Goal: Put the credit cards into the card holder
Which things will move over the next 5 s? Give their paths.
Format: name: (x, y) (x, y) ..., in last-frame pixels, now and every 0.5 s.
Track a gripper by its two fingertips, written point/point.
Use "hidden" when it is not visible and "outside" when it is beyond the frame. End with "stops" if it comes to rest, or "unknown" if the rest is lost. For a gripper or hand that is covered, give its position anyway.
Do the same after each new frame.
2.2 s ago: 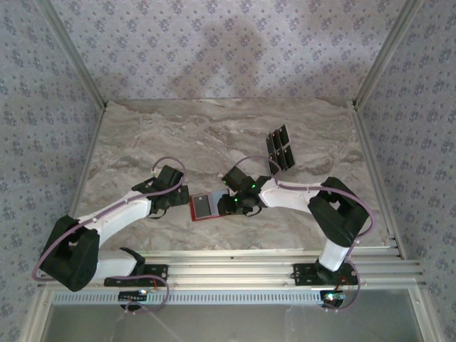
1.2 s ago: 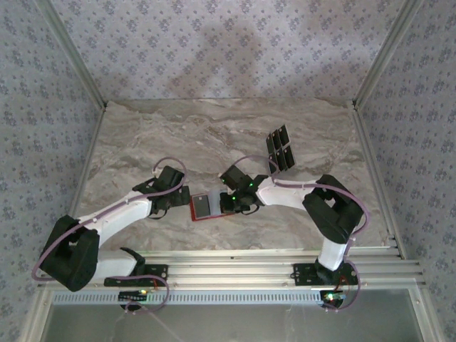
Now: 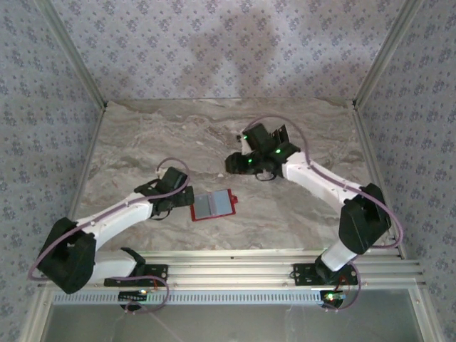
robot's right gripper: (227, 168)/(237, 168) (268, 159)/(278, 158) (271, 161)/(280, 159) (272, 161)/(277, 160) (270, 162)/(274, 161) (272, 161)/(274, 161) (271, 160)/(273, 160) (270, 161)/(272, 160) (270, 160)/(271, 160) (269, 164)/(271, 163) (269, 163)/(272, 163)

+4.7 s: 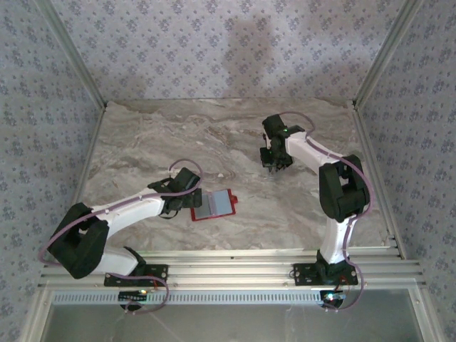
black credit card: (271, 162) (271, 162) (271, 162) (271, 162) (271, 162) (271, 161) (255, 173) (239, 184) (223, 196) (217, 201) (215, 200)
robot's left gripper: (169, 197)/(194, 196) (169, 197)/(194, 196) (169, 198)/(194, 196) (169, 198)/(194, 197) (169, 198)/(194, 197) (170, 197)/(195, 196) (171, 198)/(197, 199) (172, 200)/(198, 202) (170, 205)/(195, 206) stops
robot's right gripper: (269, 164)/(271, 164) (269, 162)/(272, 161) (269, 161)/(272, 161) (270, 161)/(273, 160) (271, 160)/(271, 160) (271, 158)/(271, 158) (268, 149)/(268, 150) (238, 187)/(238, 187) (226, 194)/(226, 194) (219, 199)/(220, 199) (217, 197)/(217, 197)

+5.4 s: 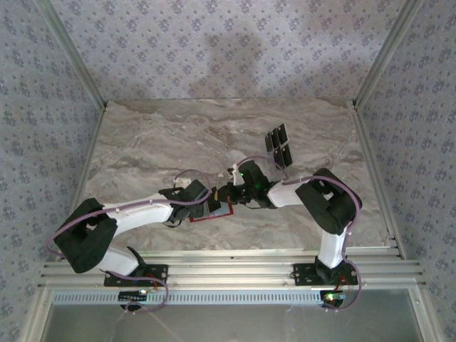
robot's right gripper: (216, 197)/(216, 197) (214, 197)/(214, 197) (214, 196)/(214, 196) (213, 197)/(213, 197) (214, 198)/(215, 199) (215, 199)/(215, 199) (213, 200)/(214, 200) (214, 201)/(214, 202) (212, 202)/(213, 203) (208, 203)/(208, 203) (206, 200)/(214, 203)

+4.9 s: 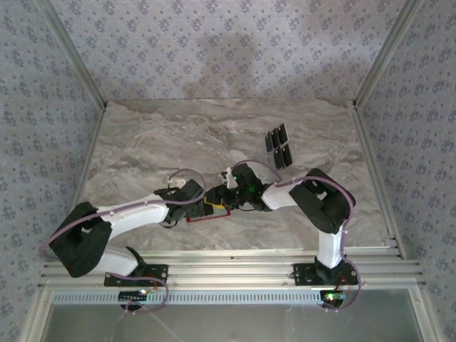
robot's left gripper: (164, 206)/(189, 205) (154, 210)/(179, 205) (154, 215)/(179, 210) (155, 215)/(181, 211) (156, 215)/(181, 211) (156, 215)/(181, 210) (155, 212)/(181, 210) (163, 201)/(188, 198) (170, 205)/(195, 204) stops
robot's right gripper: (205, 200)/(212, 203) (211, 198)/(217, 199) (216, 203)/(219, 203) (210, 203)/(212, 203) (203, 206)/(205, 205) (211, 204)/(217, 204) (211, 204)/(219, 203) (211, 197)/(223, 195) (218, 197)/(230, 194) (217, 198)/(229, 195) (210, 200)/(221, 199)

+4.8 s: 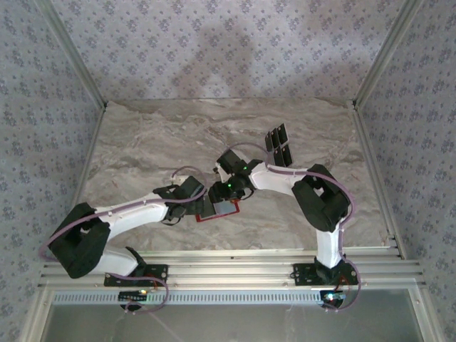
robot's left gripper: (170, 204)/(196, 203) (171, 202)/(197, 201) (171, 203)/(196, 202) (172, 204)/(198, 203) (177, 204)/(203, 206) (190, 203)/(215, 207) (194, 201)/(219, 205) (193, 200)/(217, 206) (192, 201)/(216, 206) (189, 204)/(214, 209) (184, 201)/(210, 205)

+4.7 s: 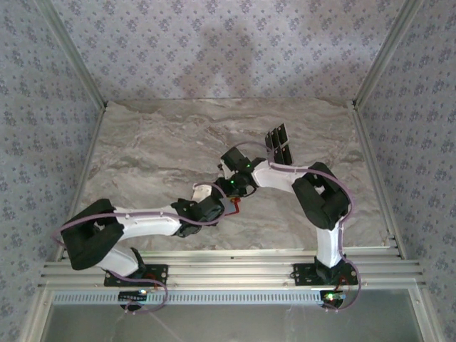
robot's left gripper: (188, 204)/(212, 209) (184, 201)/(210, 205) (191, 202)/(215, 208) (188, 203)/(212, 209) (187, 203)/(212, 209) (187, 202)/(212, 207) (173, 201)/(199, 202) (161, 206)/(186, 202) (163, 209)/(189, 207) (175, 202)/(201, 203) (173, 205)/(198, 207)
robot's right gripper: (214, 197)/(225, 196) (208, 201)/(219, 201) (207, 201)/(219, 201) (208, 199)/(219, 199) (217, 195)/(228, 196) (210, 197)/(222, 198) (197, 198)/(209, 198) (193, 201)/(205, 201) (228, 156)/(240, 156) (268, 149)/(281, 148) (273, 154)/(285, 152)

